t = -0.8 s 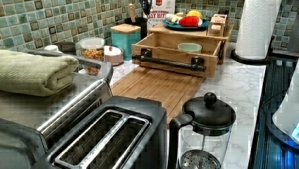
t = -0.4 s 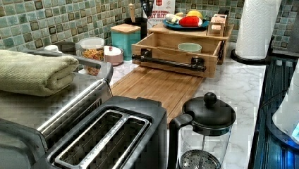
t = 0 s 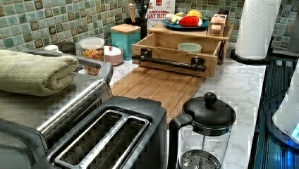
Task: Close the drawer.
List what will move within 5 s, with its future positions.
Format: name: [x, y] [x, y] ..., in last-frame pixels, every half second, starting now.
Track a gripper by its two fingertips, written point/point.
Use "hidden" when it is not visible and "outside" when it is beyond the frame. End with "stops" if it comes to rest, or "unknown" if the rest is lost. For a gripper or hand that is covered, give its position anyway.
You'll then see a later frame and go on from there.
wooden drawer with black handle: [177, 53] [177, 53] [177, 53] [177, 53] [177, 53] [177, 53] [177, 53] [177, 53] [178, 52] [179, 51] [181, 49]
robot gripper: [143, 20]/[145, 20] [142, 31]/[145, 31] [140, 42]/[143, 41] [144, 55]/[147, 54] [149, 70]/[152, 69] [155, 86]/[157, 85] [154, 84]/[157, 83] [155, 78]/[157, 78] [161, 76]/[164, 75] [168, 74]/[170, 73] [172, 69]/[174, 69]

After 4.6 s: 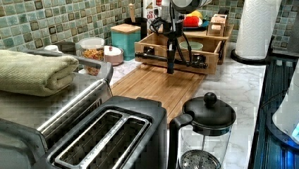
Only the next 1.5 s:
wooden drawer with black handle: [179, 51] [182, 48] [185, 45] [188, 42]
robot gripper: [169, 73]/[171, 73] [173, 68]/[175, 67] [177, 62]/[179, 62] [180, 57]/[182, 57]

